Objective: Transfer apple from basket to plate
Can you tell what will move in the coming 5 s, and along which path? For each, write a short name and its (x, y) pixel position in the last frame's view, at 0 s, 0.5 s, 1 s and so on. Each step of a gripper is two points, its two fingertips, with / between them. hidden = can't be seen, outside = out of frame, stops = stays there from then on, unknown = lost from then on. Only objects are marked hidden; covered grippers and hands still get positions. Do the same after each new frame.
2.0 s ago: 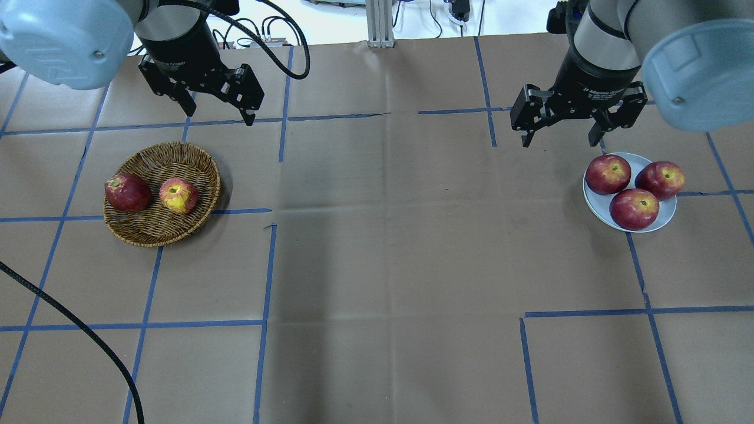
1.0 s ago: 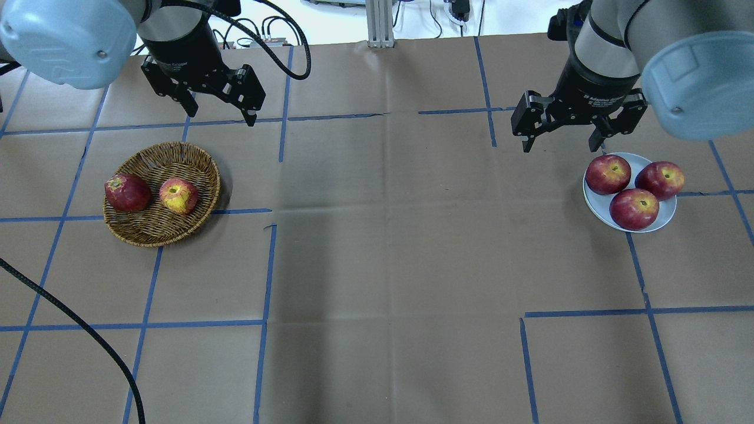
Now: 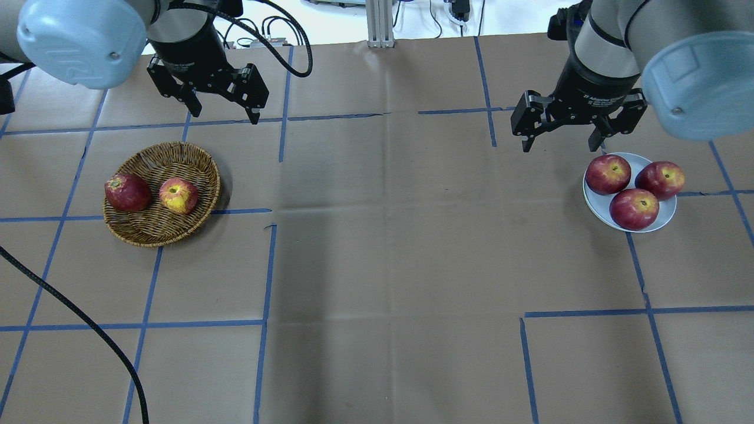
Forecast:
red-yellow apple: (178, 194) (178, 194) (178, 194) (178, 194) (178, 194) (178, 194) (178, 194) (178, 194) (177, 179) (227, 169) (309, 165)
robot's left gripper: (200, 113)/(254, 119) (201, 115)/(254, 121) (187, 129)/(237, 135) (159, 149)/(201, 156) (157, 174)/(196, 180) (155, 187)/(193, 191) (163, 196)/(199, 199) (169, 199)/(199, 202) (166, 183)/(191, 185) (219, 155)/(247, 156) (316, 173)/(343, 172)

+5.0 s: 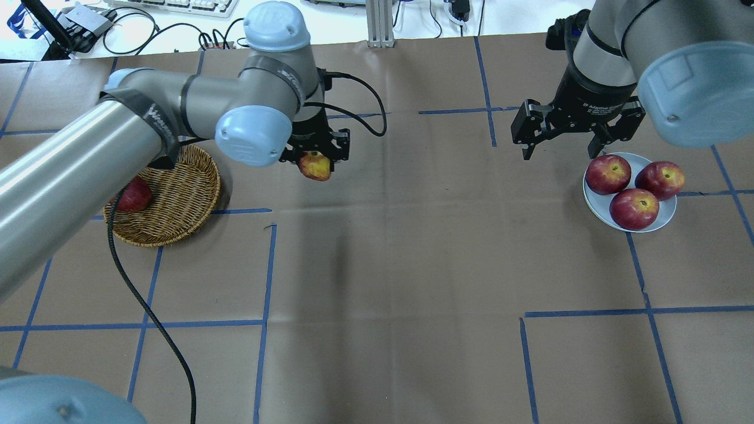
red-yellow apple: (313, 165) (370, 188) (379, 194) stops
robot's left gripper: (320, 175)/(347, 174) (363, 192)/(388, 191) (367, 197)/(393, 196) (368, 198)/(396, 198) (357, 178)/(399, 177) (289, 133)/(340, 129) (167, 108)/(229, 105) (123, 106)/(188, 107) (132, 124)/(195, 124) (134, 130)/(197, 130) (133, 130)/(196, 131)
robot's right gripper: (528, 154)/(589, 153) (528, 154)/(589, 153) (528, 154)/(588, 154) (528, 154)/(589, 154) (528, 154)/(589, 154) (528, 154)/(588, 154) (528, 154)/(588, 154) (528, 154)/(588, 154) (517, 136)/(575, 136) (439, 123)/(493, 125) (375, 140)/(422, 143)

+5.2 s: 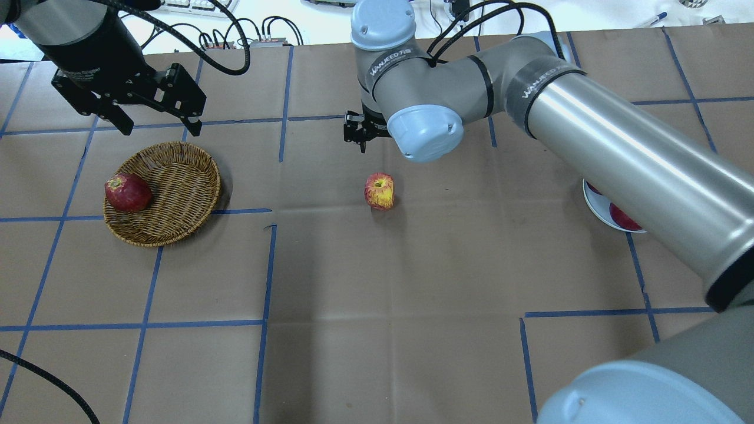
red-yellow apple: (379, 192) (379, 192) (379, 192) (378, 193) (443, 175) (513, 156) (583, 137) (614, 147) (638, 162) (659, 175) (652, 173)
robot's right gripper: (367, 148)/(412, 151) (363, 172)/(405, 174) (366, 185)/(407, 187) (364, 185)/(402, 187) (371, 184)/(393, 185) (434, 140)/(459, 140) (555, 131)/(584, 129) (627, 144)/(654, 141) (633, 160)/(658, 157) (636, 174)/(661, 171) (631, 169)/(676, 164)

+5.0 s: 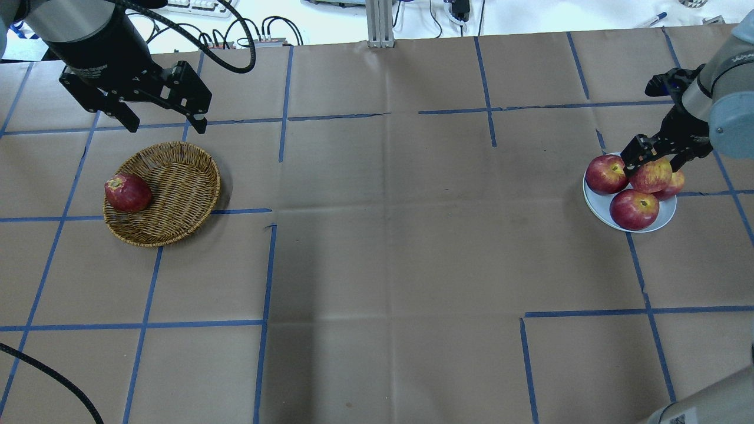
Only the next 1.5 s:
robot's right gripper: (632, 168)/(677, 164) (634, 131)/(683, 125) (596, 119)/(652, 117) (533, 125)/(595, 126)

